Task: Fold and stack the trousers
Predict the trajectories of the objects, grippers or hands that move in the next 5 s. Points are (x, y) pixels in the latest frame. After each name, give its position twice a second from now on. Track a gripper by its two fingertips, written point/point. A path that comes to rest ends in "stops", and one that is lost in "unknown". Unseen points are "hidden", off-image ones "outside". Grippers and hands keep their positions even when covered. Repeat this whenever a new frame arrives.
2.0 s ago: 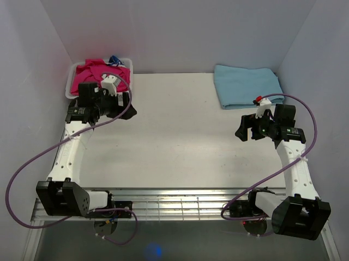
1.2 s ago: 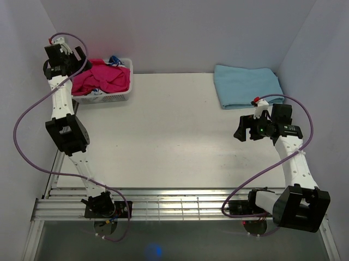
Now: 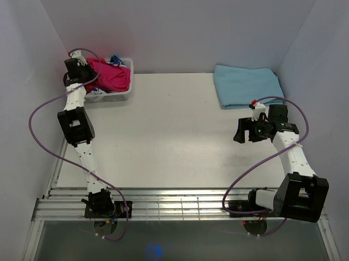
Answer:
pink trousers: (104, 77) (106, 67) (127, 88) (153, 121) (174, 149) (171, 156) (155, 152) (153, 152) (156, 146) (162, 140) (167, 137)
robot's left gripper: (97, 75)/(98, 74) (101, 50)/(102, 50) outside (153, 12)/(154, 14) (176, 117)/(177, 118) (175, 149)/(175, 150) (157, 134)/(157, 139) (149, 117)/(153, 135) (156, 112)/(157, 124) (177, 91)/(177, 91) (159, 94)/(159, 94)
robot's right gripper: (234, 139)/(248, 137) (235, 137)/(249, 135) (236, 133)/(250, 130) (236, 128)/(250, 124) (233, 132)/(246, 127) (223, 134)/(233, 129) (210, 135)/(218, 133) (194, 125)/(202, 124) (196, 126)/(204, 124) (206, 120)/(215, 120) (215, 113)/(224, 112)

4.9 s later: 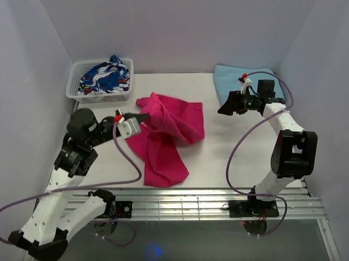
pink trousers: (166, 136) (169, 139) (170, 139) (173, 144) (177, 130) (187, 139) (200, 154) (200, 154) (200, 154) (201, 152) (203, 146)
robot's left gripper: (150, 114)/(150, 114) (133, 143)/(133, 143) (131, 134)/(131, 134) (121, 125)/(121, 125) (120, 94)/(120, 94) (118, 118)/(118, 118) (130, 135)/(135, 150) (155, 122)/(163, 129) (163, 115)/(173, 123) (170, 122)/(170, 122) (106, 87)/(106, 87)
robot's right gripper: (217, 111)/(227, 110) (194, 106)/(204, 103) (191, 113)/(202, 106) (217, 132)/(217, 132) (249, 133)/(249, 133) (257, 141)/(257, 141) (263, 156)/(274, 149) (244, 118)/(255, 113) (230, 122)/(240, 120) (237, 126)/(237, 126) (270, 125)/(271, 125)

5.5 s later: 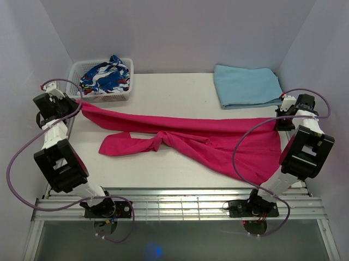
pink trousers: (206, 139) (204, 134) (204, 134) (204, 134) (204, 134) (201, 134) (190, 135) (192, 134) (195, 135) (188, 141) (188, 147)
robot's left gripper: (80, 105)/(80, 105) (80, 95)/(90, 89) (85, 113)/(98, 116) (106, 146)/(111, 158) (110, 147)/(111, 155) (98, 121)/(98, 121) (106, 113)/(106, 113) (101, 101)/(101, 101) (98, 163)/(98, 163) (81, 170)/(81, 170) (71, 144)/(76, 155)
robot's right gripper: (276, 129)/(276, 129) (267, 112)/(277, 113) (270, 127)/(284, 124) (262, 154)/(273, 151) (263, 155)/(274, 152) (266, 151)/(276, 147) (269, 144)/(279, 140) (271, 142)/(279, 138) (269, 158)/(276, 153) (278, 170)/(287, 165) (290, 143)/(303, 132)

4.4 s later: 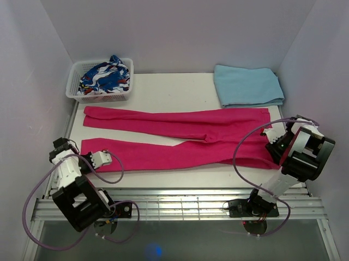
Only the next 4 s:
pink trousers: (188, 140) (188, 147) (188, 147) (187, 147) (186, 149) (184, 149) (182, 152) (182, 155) (181, 158)
robot's left gripper: (88, 172)/(88, 172) (74, 154)/(77, 162) (74, 137)/(81, 144) (86, 156)/(88, 158) (79, 167)/(85, 170) (85, 119)/(91, 123) (94, 114)/(97, 115) (87, 138)/(88, 138) (77, 124)/(81, 128)
robot's right gripper: (276, 167)/(280, 164) (291, 160)/(301, 149) (263, 142)/(270, 137) (260, 144)/(264, 142) (268, 144)/(273, 142) (270, 134)/(275, 131) (266, 136)/(271, 134) (268, 141)/(273, 138) (270, 132)/(276, 127)

